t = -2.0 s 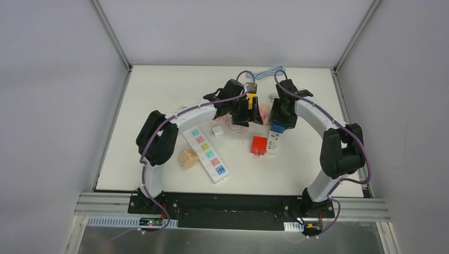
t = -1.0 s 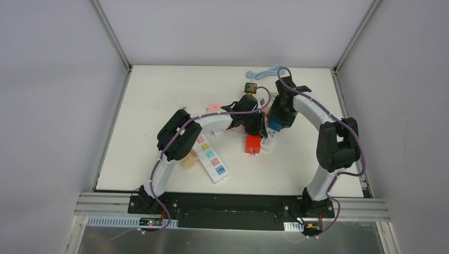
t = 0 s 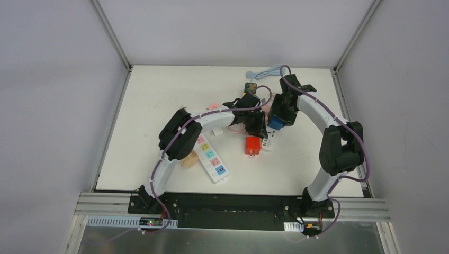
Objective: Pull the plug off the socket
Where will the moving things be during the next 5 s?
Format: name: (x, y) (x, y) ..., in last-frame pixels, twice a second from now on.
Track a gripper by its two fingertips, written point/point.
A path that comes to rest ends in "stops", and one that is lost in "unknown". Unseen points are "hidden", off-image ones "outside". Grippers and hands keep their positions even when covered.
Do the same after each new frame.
blue cube adapter: (276, 123) (276, 123) (280, 120) (302, 132) (308, 139) (313, 143) (319, 149) stops
robot's left gripper: (264, 137)/(266, 137) (264, 139)/(266, 139) (263, 139)/(267, 138) (257, 127)/(267, 128) (218, 94)/(231, 95) (193, 90)/(214, 91) (184, 93)/(202, 91) (210, 99)/(224, 93) (223, 99)/(235, 91) (239, 101)/(247, 97) (243, 111)/(249, 109)
robot's right gripper: (269, 120)/(281, 125) (270, 122)/(282, 125) (274, 114)/(285, 120) (297, 126)/(306, 134) (305, 131)/(314, 144) (315, 128)/(325, 145) (299, 118)/(309, 131) (260, 110)/(274, 115) (255, 109)/(262, 108) (256, 109)/(258, 109) (256, 114)/(261, 115)

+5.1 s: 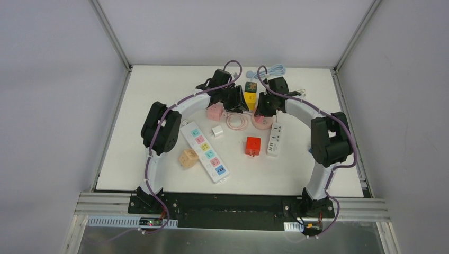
robot's left gripper: (244, 111)/(249, 109) (247, 120)/(251, 119) (249, 121)/(251, 121) (250, 120)/(251, 120) (248, 122)/(250, 122) (247, 118)/(251, 117) (248, 119)/(252, 117) (248, 120)/(250, 119) stops

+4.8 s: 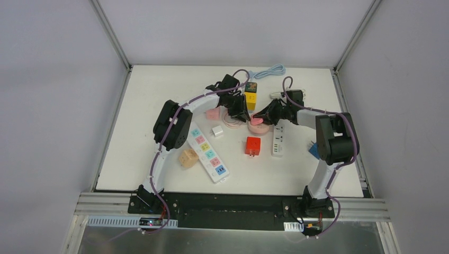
small white power strip: (278, 140) (278, 140) (280, 140) (284, 141) stops
small pink plug: (257, 121) (256, 121) (260, 120) (263, 121) (262, 117) (269, 112) (297, 112) (299, 116) (293, 114) stops
round pink socket: (260, 126) (260, 125) (265, 125) (268, 125) (268, 128) stops
robot's left gripper: (247, 121)/(250, 120) (247, 125)/(251, 124) (251, 124)/(256, 122) (256, 122)/(259, 121) (257, 124)/(260, 123) (256, 124)/(260, 123) (243, 107)/(248, 105) (227, 99)/(235, 96) (222, 90)/(231, 86) (219, 93)/(230, 89) (218, 97)/(228, 92)
robot's right gripper: (254, 117)/(255, 118) (252, 117)/(254, 118) (257, 116)/(259, 117) (260, 117)/(262, 117) (257, 107)/(259, 108) (268, 107)/(270, 108) (298, 108)/(301, 110) (300, 108)/(309, 120) (275, 93)/(289, 104) (244, 94)/(260, 100) (243, 101)/(255, 103)

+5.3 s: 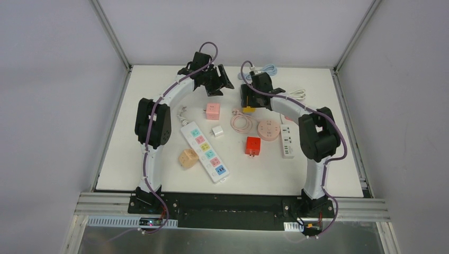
robot's left gripper: (224, 93)/(234, 87) (231, 96)/(240, 88) (234, 99)/(242, 92) (238, 97)/(243, 93) (237, 99)/(242, 95) stops

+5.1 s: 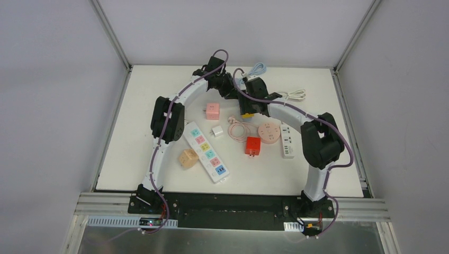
yellow cube adapter: (247, 110) (248, 88) (267, 93) (270, 107) stops
light blue power strip: (246, 109) (245, 108) (245, 108) (245, 108) (245, 108) (245, 108) (245, 108) (245, 108) (242, 107) (240, 105) (238, 103)
robot's left gripper: (239, 99)/(241, 98) (238, 100)/(241, 98) (240, 102)/(247, 96) (235, 102)/(244, 96) (232, 93)/(241, 89) (226, 97)/(236, 92) (219, 94)/(230, 91) (214, 102)/(226, 98) (216, 107)/(228, 103) (228, 111)/(235, 107) (234, 104)/(237, 102)
robot's right gripper: (241, 110)/(252, 108) (245, 88)/(255, 90) (263, 91)/(272, 96) (266, 103)/(275, 111) (270, 99)/(282, 109) (260, 92)/(274, 98) (240, 91)/(256, 93) (237, 97)/(250, 98) (237, 95)/(248, 97) (237, 93)/(247, 97) (236, 90)/(245, 95)

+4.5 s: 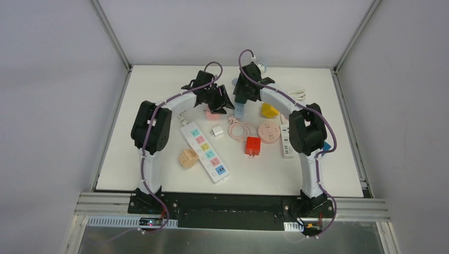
robot's left gripper: (228, 111)/(235, 107) (234, 104)/(237, 102) (234, 106)/(236, 104) (234, 107)/(237, 105) (228, 112)/(237, 107) (231, 111)/(234, 110) (233, 112)/(234, 112) (234, 112)/(234, 112) stops

